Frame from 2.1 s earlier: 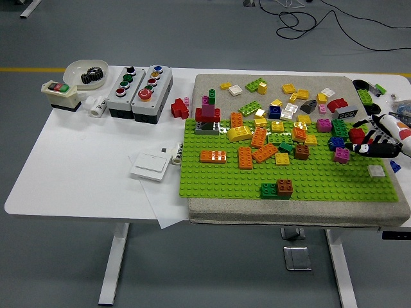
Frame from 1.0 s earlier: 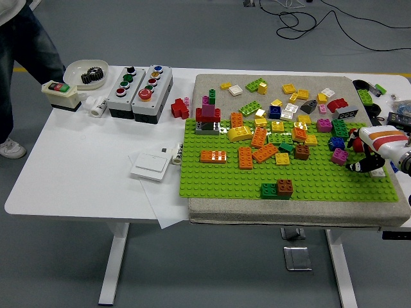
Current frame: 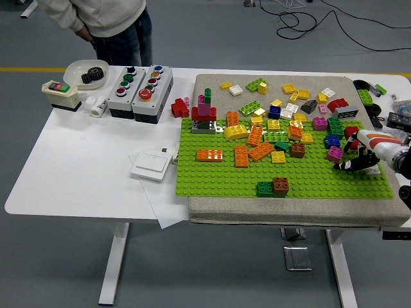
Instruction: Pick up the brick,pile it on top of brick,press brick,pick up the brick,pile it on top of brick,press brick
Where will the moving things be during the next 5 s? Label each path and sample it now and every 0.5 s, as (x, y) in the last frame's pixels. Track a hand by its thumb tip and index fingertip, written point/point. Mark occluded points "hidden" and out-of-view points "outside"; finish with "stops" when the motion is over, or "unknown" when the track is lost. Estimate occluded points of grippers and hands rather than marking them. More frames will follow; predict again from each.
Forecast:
white and black robot hand: (334, 166)/(344, 151) (331, 163)/(342, 149) (326, 160)/(339, 147) (329, 158)/(340, 145) (334, 159)/(342, 145) (334, 159)/(340, 144) (333, 157)/(339, 141) (336, 155)/(340, 140) (339, 158)/(342, 142) (338, 164)/(340, 148) (327, 164)/(330, 147)
human hand on the right: outside outside outside (240, 37)/(239, 40) (256, 52)/(256, 55) (290, 71)/(294, 75) (309, 95)/(318, 108) (305, 117)/(320, 138) (305, 119)/(321, 141) stops
human hand on the left: (92, 40)/(94, 44) (125, 38)/(125, 42) (151, 34)/(152, 37) (152, 41)/(153, 45) (159, 51)/(160, 54) (179, 49)/(181, 52) (187, 43)/(188, 47) stops

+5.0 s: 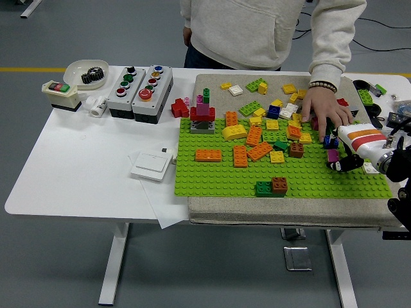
magenta square brick: (332, 157) (324, 158) (319, 160) (320, 160) (320, 160) (320, 160) (320, 160) (320, 159) (320, 158) (318, 158) (316, 157)
white and black robot hand: (327, 164)/(330, 147) (317, 166)/(322, 150) (312, 167)/(319, 151) (315, 168)/(321, 148) (318, 166)/(327, 145) (317, 167)/(326, 147) (315, 166)/(324, 151) (315, 165)/(324, 151) (315, 165)/(324, 151) (313, 164)/(323, 152) (311, 163)/(323, 150)
human hand on the right: (304, 121)/(322, 142) (304, 122)/(321, 142) (303, 123)/(320, 142) (304, 123)/(320, 142) (303, 123)/(320, 143) (303, 125)/(321, 143) (315, 128)/(328, 140) (312, 126)/(326, 140) (311, 126)/(324, 143) stops

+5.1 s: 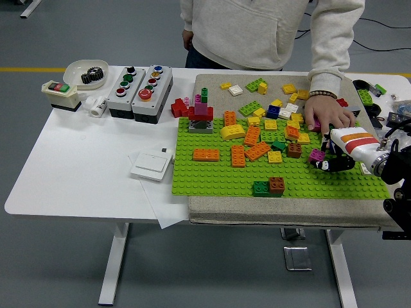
magenta square brick: (316, 157) (302, 155) (274, 162) (258, 170) (255, 175) (255, 179) (259, 182) (262, 184) stops
blue square brick: (334, 146) (335, 148) (335, 149) (335, 152) (335, 155) stops
yellow-orange square brick: (292, 133) (292, 133) (292, 133) hidden hidden (292, 130) (299, 132) (310, 145) (315, 151) stops
white and black robot hand: (311, 162)/(322, 150) (297, 162)/(307, 148) (271, 171)/(278, 154) (256, 179)/(261, 161) (252, 184)/(257, 166) (252, 188)/(257, 170) (257, 190)/(261, 173) (260, 192)/(264, 175) (262, 194)/(265, 176) stops
human hand on the right: (310, 129)/(325, 142) (308, 129)/(324, 141) (307, 125)/(324, 139) (306, 122)/(323, 139) (296, 124)/(310, 137) (285, 121)/(297, 130) (296, 128)/(305, 138) (314, 137)/(329, 149) (324, 135)/(346, 145) (322, 132)/(341, 136) (326, 128)/(348, 130)

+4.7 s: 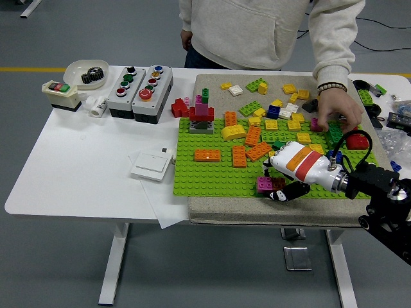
white and black robot hand: (263, 194)/(266, 176) (263, 195)/(266, 176) (265, 198)/(265, 176) (266, 200)/(266, 175) (266, 193)/(260, 160) (267, 191)/(264, 148) (261, 215)/(258, 181) (259, 222)/(257, 193) (259, 221)/(258, 194) (259, 222)/(259, 196) (259, 224)/(259, 199)
human hand on the right: (324, 130)/(345, 133) (327, 126)/(350, 127) (283, 44)/(281, 51) (285, 64)/(283, 67) outside outside outside outside outside outside outside

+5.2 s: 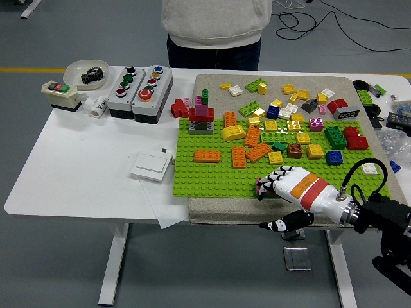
white and black robot hand: (259, 225)/(259, 200) (259, 203)/(260, 177) (290, 150)/(299, 129) (315, 155)/(323, 137) (316, 157)/(322, 137) (323, 161)/(329, 140) (329, 165)/(333, 145) (330, 164)/(336, 148) stops

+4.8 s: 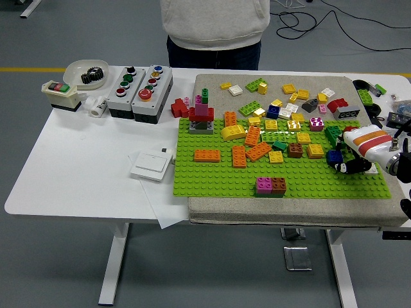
blue square brick: (335, 158) (335, 158) (334, 160) (335, 159) (338, 155) (335, 154) (306, 158) (281, 171) (283, 178) stops
white and black robot hand: (330, 165)/(338, 150) (330, 165)/(338, 150) (329, 167)/(336, 151) (330, 165)/(338, 150) (332, 162)/(341, 148) (328, 160)/(337, 145) (301, 166)/(308, 149) (277, 180)/(281, 162) (279, 186)/(281, 169) stops

